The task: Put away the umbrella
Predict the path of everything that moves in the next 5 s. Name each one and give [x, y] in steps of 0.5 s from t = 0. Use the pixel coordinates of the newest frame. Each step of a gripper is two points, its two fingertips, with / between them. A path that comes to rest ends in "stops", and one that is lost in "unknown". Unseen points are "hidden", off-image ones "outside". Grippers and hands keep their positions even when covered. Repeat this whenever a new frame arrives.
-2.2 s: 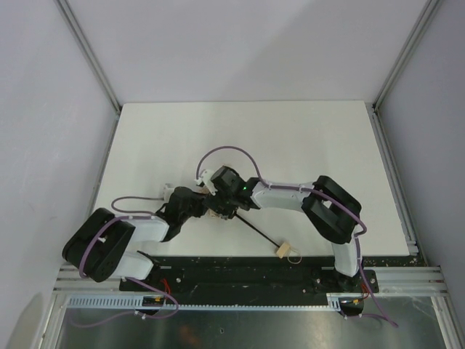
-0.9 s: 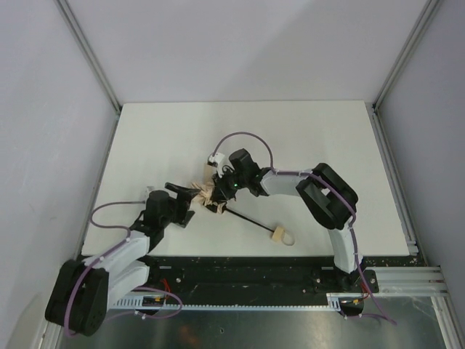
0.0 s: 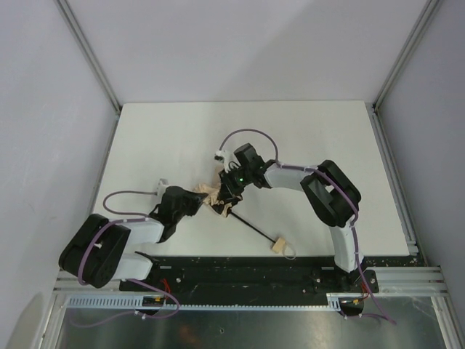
beige and black folding umbrella: [227, 208] [226, 215] [224, 213] [226, 211] [228, 211] [229, 214] [229, 220] [229, 229] [229, 233] [228, 231] [228, 226]
robot's left gripper: [205, 197]/[205, 196] [203, 201]/[203, 201] [200, 203]/[200, 202] [196, 212]/[202, 194] [205, 205]/[210, 187] [209, 201]/[213, 190] [206, 201]/[209, 195] [204, 211]/[207, 204] [203, 215]/[206, 208] [205, 209]/[208, 202] [208, 208]/[210, 201]
robot's right gripper: [220, 200]/[221, 199] [211, 217]/[221, 204] [216, 207]/[217, 205] [214, 208]/[216, 206] [216, 208]/[217, 208] [214, 212]/[216, 212] [212, 212]/[218, 210] [209, 223]/[217, 210] [209, 228]/[215, 213] [209, 226]/[216, 212] [211, 229]/[216, 220]

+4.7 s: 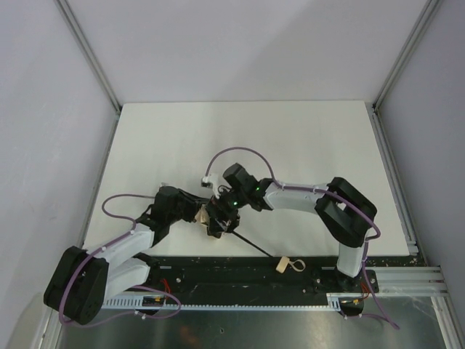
beige and black folding umbrella: [229, 230] [227, 224] [225, 220] [226, 219] [230, 208] [232, 201] [234, 198] [234, 202] [231, 198] [225, 188] [227, 187]
robot's left gripper: [207, 207]/[209, 200] [208, 206]/[210, 199] [207, 203]/[214, 187] [213, 195]/[216, 189] [213, 175]/[214, 170] [217, 160]/[216, 155] [223, 168]/[223, 162] [225, 172]/[226, 167] [221, 172]/[223, 161] [217, 168]/[218, 159] [218, 164]/[219, 162]
robot's right gripper: [209, 232]/[217, 217] [211, 227]/[216, 218] [206, 213]/[209, 211] [209, 217]/[214, 212] [229, 188]/[245, 181] [257, 177]/[272, 173] [226, 189]/[233, 181] [215, 193]/[221, 189] [215, 189]/[216, 188] [210, 180]/[210, 181] [213, 181]/[212, 183]

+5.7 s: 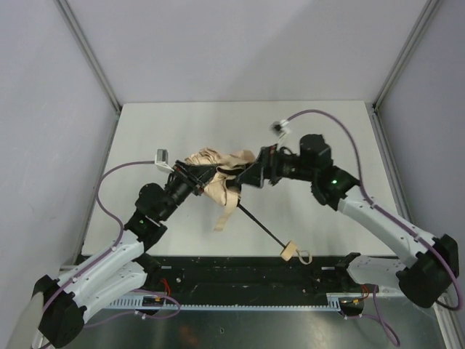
beige and black folding umbrella: [228, 185] [225, 165] [221, 148] [214, 126] [206, 111] [204, 114] [203, 117] [207, 121] [207, 125] [206, 128] [204, 129]
robot's left gripper: [220, 167]/[221, 164] [216, 150]/[216, 148] [216, 133]/[215, 132] [198, 111]/[195, 109] [190, 98]/[187, 95] [189, 103]/[187, 100] [189, 106]/[186, 103] [195, 111]/[193, 108] [198, 114]/[197, 111] [193, 115]/[192, 112] [186, 116]/[183, 114]
robot's right gripper: [236, 178]/[248, 173] [273, 159]/[283, 171] [244, 185]/[246, 204] [281, 203]/[287, 197] [229, 240]/[242, 215] [208, 177]/[238, 168] [215, 160]/[231, 156] [219, 155]/[219, 155] [190, 204]/[190, 204] [181, 212]/[181, 212] [199, 229]/[199, 229]

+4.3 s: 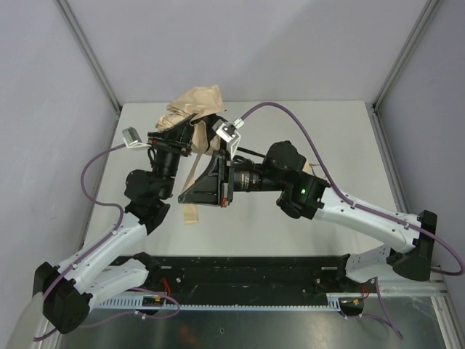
beige and black folding umbrella: [204, 127] [208, 129] [199, 129] [203, 129] [204, 129] [205, 128] [208, 127] [209, 126] [203, 125] [196, 122] [187, 118]
robot's left gripper: [196, 116]/[195, 113] [195, 115]/[193, 112] [181, 115]/[178, 113] [190, 115]/[187, 112] [191, 116]/[188, 113] [189, 112]/[187, 109] [191, 111]/[190, 108] [192, 107]/[190, 104] [187, 108]/[184, 105] [177, 107]/[173, 105] [164, 100]/[160, 99]
robot's right gripper: [178, 199]/[178, 199] [193, 222]/[193, 222] [201, 230]/[201, 230] [199, 204]/[199, 204] [211, 203]/[219, 197] [222, 234]/[241, 214] [245, 243]/[264, 229] [219, 258]/[225, 236] [217, 250]/[207, 231] [269, 277]/[244, 247] [286, 254]/[276, 224]

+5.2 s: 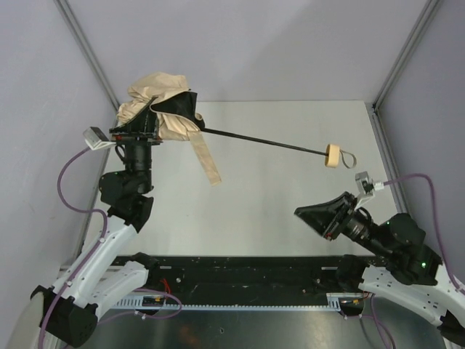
beige and black folding umbrella: [182, 115] [179, 121] [179, 122] [185, 122] [192, 122] [190, 121] [188, 119] [186, 118] [189, 119] [191, 119] [204, 125]
robot's left gripper: [158, 98]/[155, 97] [158, 106]/[156, 104] [158, 109]/[155, 107] [183, 108]/[180, 106] [184, 108]/[181, 105] [180, 106]/[177, 104] [181, 105]/[178, 104] [181, 105]/[178, 104] [182, 105]/[179, 104] [181, 104]/[178, 104] [199, 111]/[193, 110]
robot's right gripper: [294, 210]/[295, 209] [331, 166]/[331, 166] [340, 155]/[340, 155] [226, 137]/[226, 137] [268, 153]/[280, 158] [245, 165]/[247, 190] [227, 169]/[227, 192] [219, 170]/[219, 189] [214, 174]/[214, 182] [198, 168]/[198, 168] [193, 148]/[193, 148]

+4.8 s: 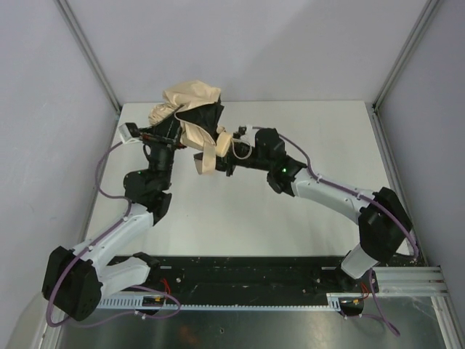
beige and black folding umbrella: [193, 120] [220, 138] [227, 154] [223, 167] [220, 189] [218, 209] [213, 217] [206, 221] [200, 220] [194, 228] [195, 226]
robot's left gripper: [189, 106]/[184, 105] [217, 125]/[210, 123] [218, 148]/[216, 144] [220, 161]/[220, 156] [217, 178]/[220, 172] [213, 208]/[216, 202] [206, 218]/[211, 212] [201, 223]/[208, 218] [196, 221]/[202, 216] [191, 227]/[197, 221] [188, 218]/[193, 212]
robot's right gripper: [195, 157]/[195, 157] [207, 139]/[207, 139] [243, 124]/[243, 124] [235, 135]/[235, 135] [206, 186]/[206, 186] [210, 209]/[210, 209] [200, 215]/[200, 215] [198, 220]/[198, 220] [193, 224]/[193, 224] [185, 233]/[185, 233] [183, 218]/[183, 218]

